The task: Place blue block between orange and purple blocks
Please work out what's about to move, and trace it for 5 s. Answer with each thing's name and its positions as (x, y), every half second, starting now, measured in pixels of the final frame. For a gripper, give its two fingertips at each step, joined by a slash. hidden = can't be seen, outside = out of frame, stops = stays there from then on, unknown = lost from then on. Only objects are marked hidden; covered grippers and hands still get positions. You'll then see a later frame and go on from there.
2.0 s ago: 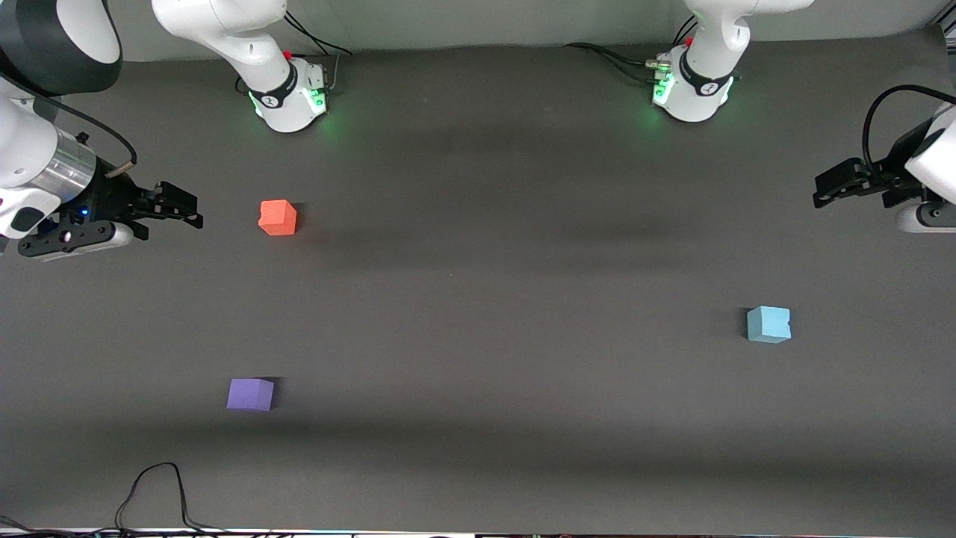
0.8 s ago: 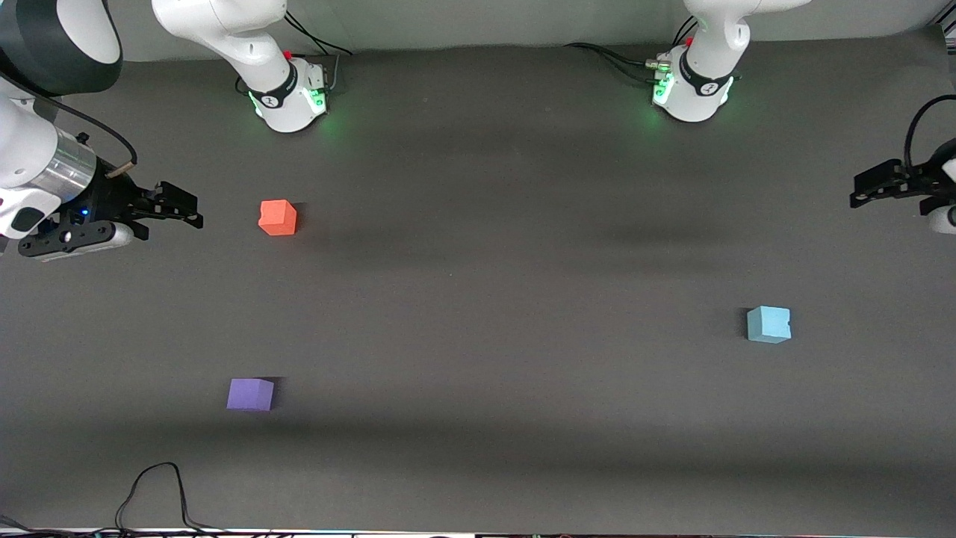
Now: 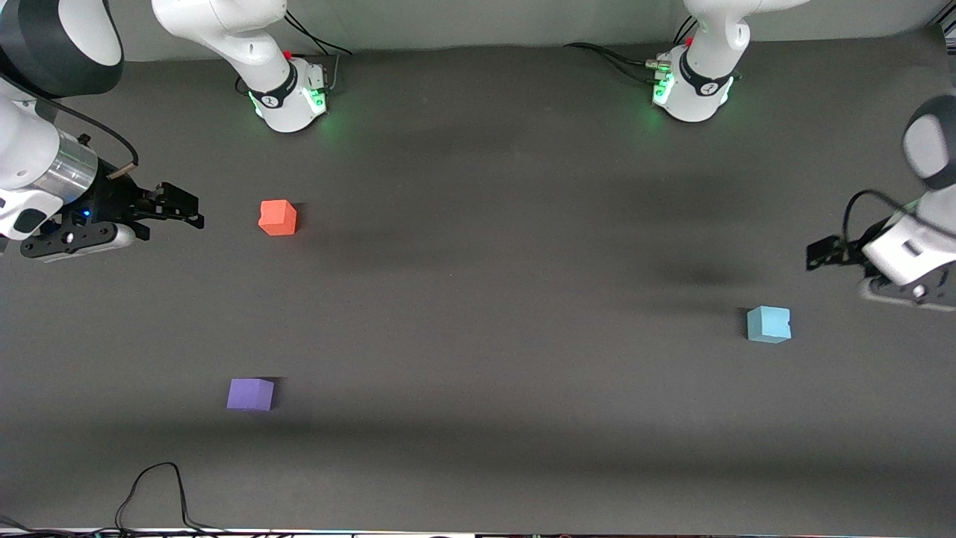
light blue block: (769, 324) (769, 324) (769, 324) (767, 325) (781, 329) (765, 287) (575, 265) (530, 267) (485, 270) (459, 272) (459, 272)
robot's left gripper: (809, 268)/(863, 275) (767, 307)/(813, 315) (745, 318)/(787, 325) (750, 324)/(776, 328) (766, 325)/(792, 329) (747, 285)/(777, 286) (562, 265)/(590, 261) (460, 267)/(484, 263) (446, 272)/(469, 269) (437, 275)/(475, 270) (476, 290)/(522, 280)
robot's right gripper: (151, 235)/(201, 224) (145, 236)/(195, 225) (139, 236)/(189, 226) (124, 244)/(177, 234) (116, 242)/(168, 236) (119, 245)/(172, 238) (112, 238)/(162, 233) stops

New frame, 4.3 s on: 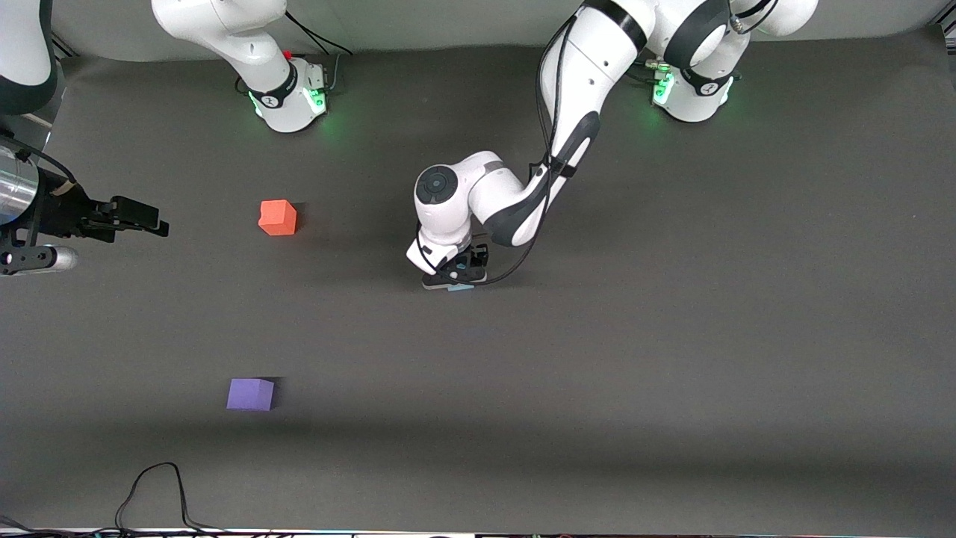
light blue block: (459, 272) (459, 272) (459, 272) (459, 272) (459, 272) (459, 272) (459, 272) (458, 272) (457, 275) (421, 259) (347, 196)
robot's left gripper: (444, 274)/(471, 271) (443, 282)/(485, 274) (589, 302)/(640, 292) (766, 274)/(824, 271) (847, 233)/(911, 232) (827, 219)/(895, 220) (831, 208)/(899, 208) stops
robot's right gripper: (117, 237)/(166, 231) (116, 236)/(165, 231) (127, 242)/(179, 235) (278, 246)/(333, 248) (406, 242)/(458, 248) (428, 264)/(472, 270) (432, 271)/(470, 274) (440, 269)/(475, 272) (446, 273)/(468, 275) (411, 246)/(437, 250) (334, 186)/(367, 190)

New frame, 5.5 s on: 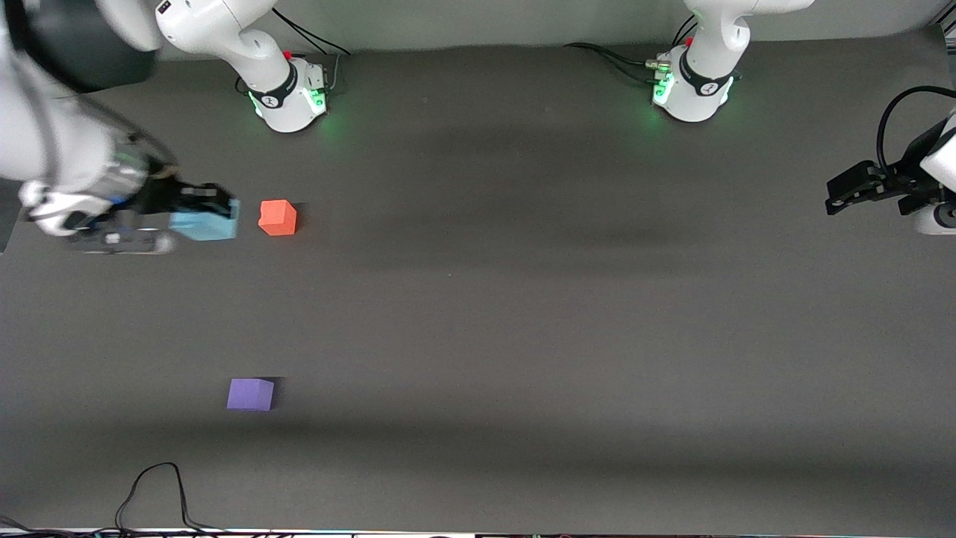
light blue block: (205, 220) (154, 236) (192, 265) (230, 294) (251, 306) (260, 304) stops
robot's right gripper: (202, 212)/(232, 212) (154, 234)/(181, 234) (202, 272)/(227, 272) (234, 301)/(256, 302) (252, 304)/(273, 304) (254, 301)/(282, 302) (221, 305)/(260, 303) (167, 258)/(213, 254) (130, 236)/(178, 230) (131, 213)/(180, 205) (139, 197)/(188, 190)

